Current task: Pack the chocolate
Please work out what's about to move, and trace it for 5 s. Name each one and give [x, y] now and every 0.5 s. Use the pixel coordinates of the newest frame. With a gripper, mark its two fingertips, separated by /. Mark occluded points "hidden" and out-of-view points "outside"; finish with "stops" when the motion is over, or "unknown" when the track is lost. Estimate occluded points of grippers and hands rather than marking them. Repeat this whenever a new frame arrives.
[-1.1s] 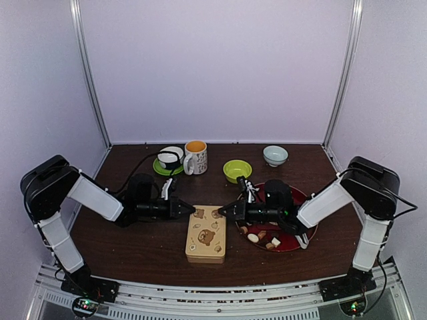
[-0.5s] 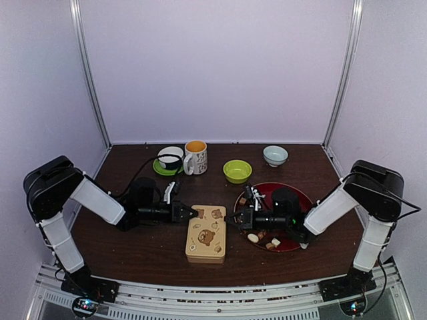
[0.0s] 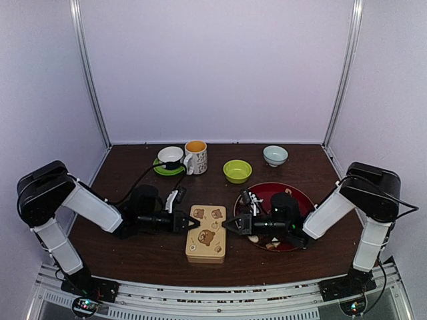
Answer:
robot's left gripper: [198, 223]/[198, 223] [198, 232]/[198, 232] [194, 238]/[194, 238] [195, 245]/[195, 245] [190, 245]/[190, 245] [190, 226]/[191, 226] [194, 244]/[196, 246] [205, 250]/[206, 251] [206, 251]/[207, 252] [195, 237]/[196, 238] [122, 187]/[144, 189]
robot's right gripper: [223, 225]/[223, 225] [223, 232]/[223, 232] [222, 240]/[222, 240] [221, 250]/[221, 250] [218, 253]/[218, 253] [221, 210]/[221, 210] [221, 198]/[221, 198] [204, 200]/[205, 200] [202, 204]/[202, 204] [212, 188]/[212, 188] [272, 168]/[286, 168]

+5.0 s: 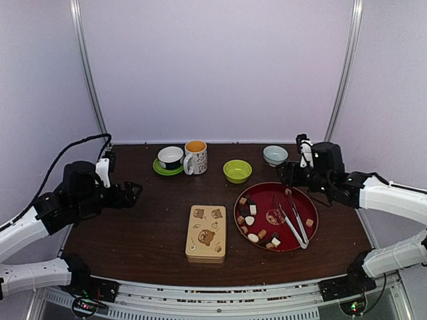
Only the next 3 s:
robot's left gripper: [119, 186]/[141, 188] [87, 174]/[113, 174] [83, 178]/[108, 179] [86, 169]/[110, 172] stops
robot's right gripper: [276, 168]/[293, 168] [327, 166]/[351, 172] [322, 177]/[342, 177] [323, 168]/[346, 170] stops

